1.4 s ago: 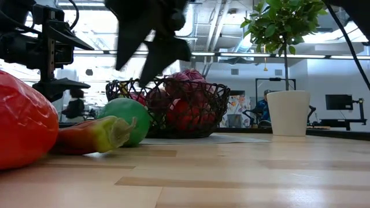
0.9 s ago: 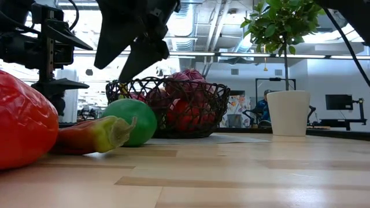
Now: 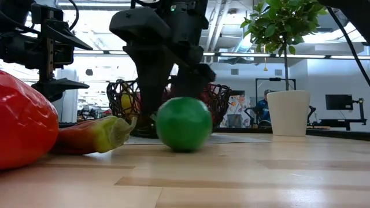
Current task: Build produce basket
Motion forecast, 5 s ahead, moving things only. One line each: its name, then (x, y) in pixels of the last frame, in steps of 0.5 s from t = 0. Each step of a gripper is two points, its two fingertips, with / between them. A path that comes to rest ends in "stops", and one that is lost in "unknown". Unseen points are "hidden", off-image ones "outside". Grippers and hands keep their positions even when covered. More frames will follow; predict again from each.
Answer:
green lime: (184, 124) (182, 124) (180, 123) (168, 123) (155, 123) (145, 123) (145, 121) (154, 120) (155, 81) (147, 27) (153, 50)
red and yellow-green chili pepper: (88, 136) (88, 136) (88, 136) (88, 136) (87, 136) (87, 136) (84, 136) (79, 136) (75, 136) stops
robot's right gripper: (145, 114)/(175, 121) (152, 79)/(196, 95) (154, 96)/(204, 107) (156, 133)/(205, 138) (151, 109)/(167, 114) (132, 67)/(152, 79) (104, 81)/(155, 105) (120, 130)/(177, 140) (126, 111)/(170, 123) (118, 1)/(148, 32) (133, 51)/(157, 71)

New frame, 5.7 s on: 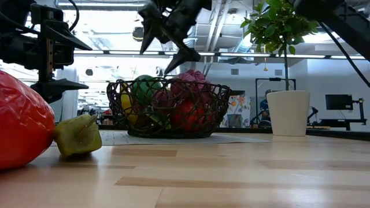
red and yellow-green chili pepper: (75, 136) (75, 136) (77, 137) (95, 138) (125, 122) (142, 86) (158, 49) (166, 62) (170, 86) (171, 91) (171, 91)
robot's left gripper: (88, 87)/(92, 52) (85, 87)/(89, 51) (84, 91)/(89, 55) (81, 98)/(88, 63) (82, 99)/(89, 64) (82, 99)/(90, 64) (83, 98)/(91, 64) (83, 99)/(90, 64) (76, 99)/(83, 62) (44, 92)/(49, 45) (25, 14)/outside
robot's right gripper: (140, 54)/(164, 74) outside/(151, 29) (52, 53)/(119, 95) (52, 130)/(123, 150) (102, 146)/(131, 151) (117, 40)/(128, 50) (145, 34)/(152, 39) (157, 58)/(175, 66) (136, 32)/(156, 50) (98, 13)/(130, 41) (38, 21)/(89, 62)

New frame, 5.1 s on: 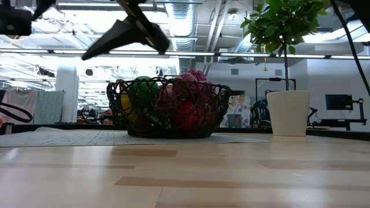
red-orange mango: hidden hidden hidden hidden (4, 127) (0, 126) (0, 127) (0, 127) (0, 127) (42, 128) (98, 130)
robot's left gripper: (22, 16)/outside outside outside outside outside (6, 96)/outside outside outside outside outside outside
robot's right gripper: (32, 18)/(83, 59) outside/(37, 87) outside/(29, 74) outside/(13, 67) outside/(31, 51) outside/(58, 1) outside/(109, 59) outside/(110, 35) outside/(108, 37) outside/(112, 20) outside/(121, 14)

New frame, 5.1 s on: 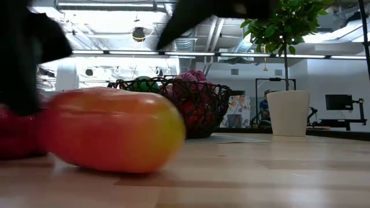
red-orange mango: (113, 130) (118, 133) (119, 132) (122, 132) (147, 129) (188, 128) (206, 129) (168, 42) (168, 54) (168, 66) (168, 76)
robot's left gripper: (19, 119)/(19, 119) (46, 112)/(46, 112) outside outside outside outside outside outside outside outside outside
robot's right gripper: outside/(148, 46) (129, 36)/(172, 72) (75, 16)/(137, 76) (77, 43)/(148, 93) (81, 73)/(149, 105) (115, 120)/(170, 130) (147, 130)/(177, 131) (113, 37)/(142, 61) (139, 25)/(154, 38) (150, 56)/(169, 66) (153, 55)/(177, 66)

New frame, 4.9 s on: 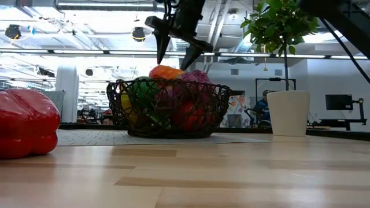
red bell pepper: (18, 123) (18, 123) (18, 123) (28, 98) (38, 73) (88, 26) (156, 43) (179, 76) (182, 84) stops
robot's right gripper: (157, 64)/(180, 73) (107, 4)/(139, 35) outside/(59, 98) (16, 108)/(71, 125) (40, 107)/(55, 113) (83, 4)/(92, 14) (164, 32)/(169, 35) (173, 74)/(185, 76) (176, 56)/(192, 61) outside/(108, 0) outside/(3, 140)

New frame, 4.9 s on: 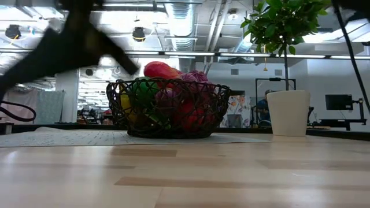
long dark red pepper: hidden (57, 147) (113, 7) (142, 26) (171, 70) (179, 73) stops
robot's right gripper: outside outside/(64, 158) (96, 14)/(107, 22) (134, 28)/(146, 35) (160, 71)/(175, 72) (160, 50)/(176, 53) (161, 24)/(177, 32) (164, 22)/(179, 30) outside/(177, 9) outside/(151, 14) outside/(172, 22)

